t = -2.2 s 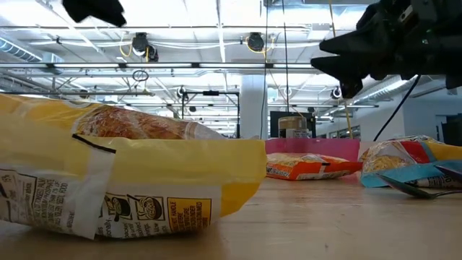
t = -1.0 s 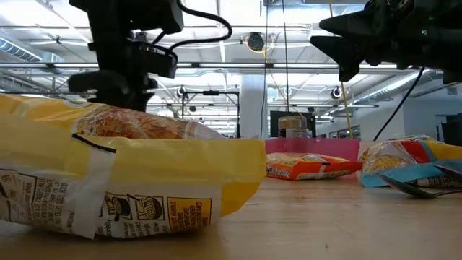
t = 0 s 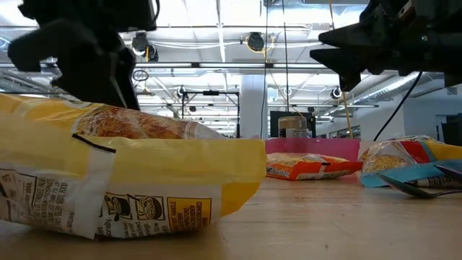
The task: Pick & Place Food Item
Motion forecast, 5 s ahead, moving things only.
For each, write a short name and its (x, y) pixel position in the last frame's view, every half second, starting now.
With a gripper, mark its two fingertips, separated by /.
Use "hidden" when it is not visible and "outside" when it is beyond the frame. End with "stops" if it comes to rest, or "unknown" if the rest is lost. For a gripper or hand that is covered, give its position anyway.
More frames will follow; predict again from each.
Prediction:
wooden-handled knife: hidden hidden hidden hidden hidden hidden hidden (155, 60) (170, 57) (214, 38) (161, 67)
robot's left gripper: (143, 122)/(134, 130) (139, 147)/(135, 160) (135, 154)/(130, 169) (139, 157)/(135, 171) (137, 168)/(134, 184) (122, 153)/(122, 155) (126, 68)/(125, 68) (140, 38)/(140, 38) (157, 40)/(157, 40) (212, 25)/(212, 25) (156, 40)/(156, 40)
robot's right gripper: (317, 45)/(309, 59) (318, 66)/(311, 79) (318, 70)/(312, 83) (319, 71)/(312, 84) (319, 72)/(312, 85) (319, 73)/(312, 86) (319, 75)/(312, 87) (319, 76)/(313, 89) (320, 79)/(313, 91) stops

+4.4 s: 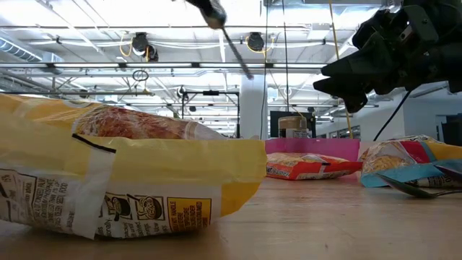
wooden-handled knife: (224, 32) (171, 61) (136, 87) (131, 109) hidden hidden hidden hidden hidden hidden hidden
robot's left gripper: (212, 13)/(212, 12) (169, 35)/(169, 35) (126, 75)/(126, 75) (128, 103)/(128, 103) (137, 118)/(137, 119) (135, 130)/(135, 131) (138, 133)/(137, 134) (137, 132)/(135, 136) (137, 128)/(135, 132) (154, 94)/(155, 94) (157, 31)/(156, 21)

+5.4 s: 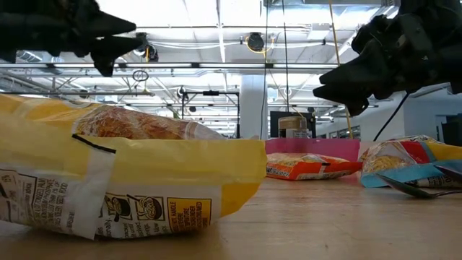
robot's left gripper: (144, 41)/(137, 27) (140, 37)/(130, 21) (144, 22)/(138, 10) (180, 32)/(178, 25) (210, 71)/(210, 65) (217, 63)/(213, 52) (217, 36)/(211, 21) (218, 40)/(213, 26) (217, 44)/(212, 31) stops
robot's right gripper: (318, 87)/(313, 98) (314, 92)/(311, 101) (309, 76)/(307, 84) (306, 59)/(301, 68) (318, 60)/(308, 69) (312, 92)/(301, 87) (311, 162)/(298, 144) (322, 172)/(311, 157) (314, 165)/(313, 164) (320, 176)/(318, 174) (314, 173)/(307, 163)

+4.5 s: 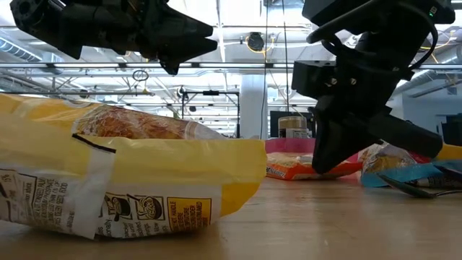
orange ramen packet: (308, 166) (307, 165) (307, 165) (309, 163) (301, 162) (287, 146) (271, 130) (267, 131) (263, 128) (261, 128) (254, 117)
robot's left gripper: (217, 44)/(212, 31) (217, 46)/(212, 33) (217, 47)/(212, 34) (217, 49)/(213, 36) (217, 49)/(212, 37) (214, 55)/(211, 46) (223, 48)/(222, 42) (245, 78)/(246, 77) (243, 91)/(244, 91) (243, 91)/(243, 91) (241, 66)/(241, 66)
robot's right gripper: (320, 176)/(318, 174) (314, 173)/(307, 163) (312, 172)/(309, 168) (310, 178)/(310, 178) (289, 158)/(289, 158) (275, 136)/(275, 136) (261, 97)/(261, 97) (256, 93)/(256, 93) (251, 89)/(251, 89) (255, 60)/(252, 60) (259, 50)/(257, 56)

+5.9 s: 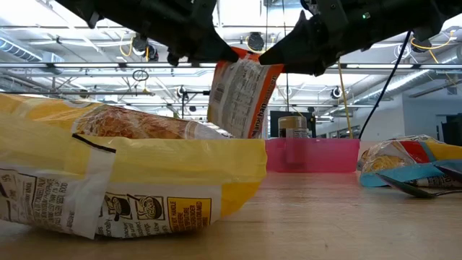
orange ramen packet: (242, 97) (242, 96) (243, 96) (244, 99) (256, 99) (267, 98) (266, 95) (266, 95) (265, 96) (254, 91) (244, 86)
robot's left gripper: (239, 57)/(239, 57) (238, 55)/(238, 55) (239, 57)/(240, 56) (257, 43)/(260, 38) outside (263, 39)/(262, 28) (270, 63)/(269, 51) (259, 72)/(259, 62) (259, 67)/(259, 66) (253, 64)/(253, 64) (234, 44)/(234, 44)
robot's right gripper: (260, 68)/(263, 74) (262, 69)/(263, 72) (263, 73)/(263, 73) (265, 78)/(265, 78) (273, 64)/(273, 64) (276, 66)/(276, 66) (276, 63)/(276, 63) (276, 62)/(276, 62) (276, 62)/(276, 62) (278, 59)/(276, 61) (272, 61)/(275, 64)

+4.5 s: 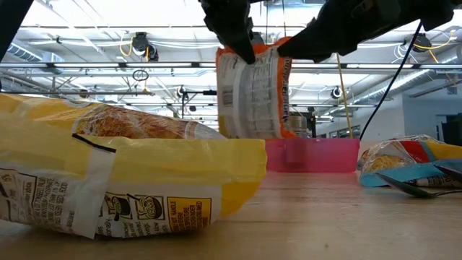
orange ramen packet: (254, 91) (244, 86) (234, 81) (225, 83) (224, 82) (225, 80) (220, 89) (225, 97) (226, 119) (225, 126) (224, 133)
robot's left gripper: (253, 64)/(253, 64) (234, 44)/(234, 44) (231, 55)/(231, 55) (224, 64)/(224, 64) (225, 64)/(225, 64) (225, 63)/(225, 63) (218, 70)/(218, 70) (225, 84)/(225, 84) (224, 102)/(224, 102) (221, 108)/(221, 108) (222, 117)/(222, 117)
robot's right gripper: (278, 59)/(276, 61) (272, 61)/(275, 64) (272, 61)/(276, 64) (282, 82)/(284, 82) (277, 78)/(281, 77) (268, 85)/(272, 85) (269, 86)/(272, 85) (269, 87)/(273, 86) stops

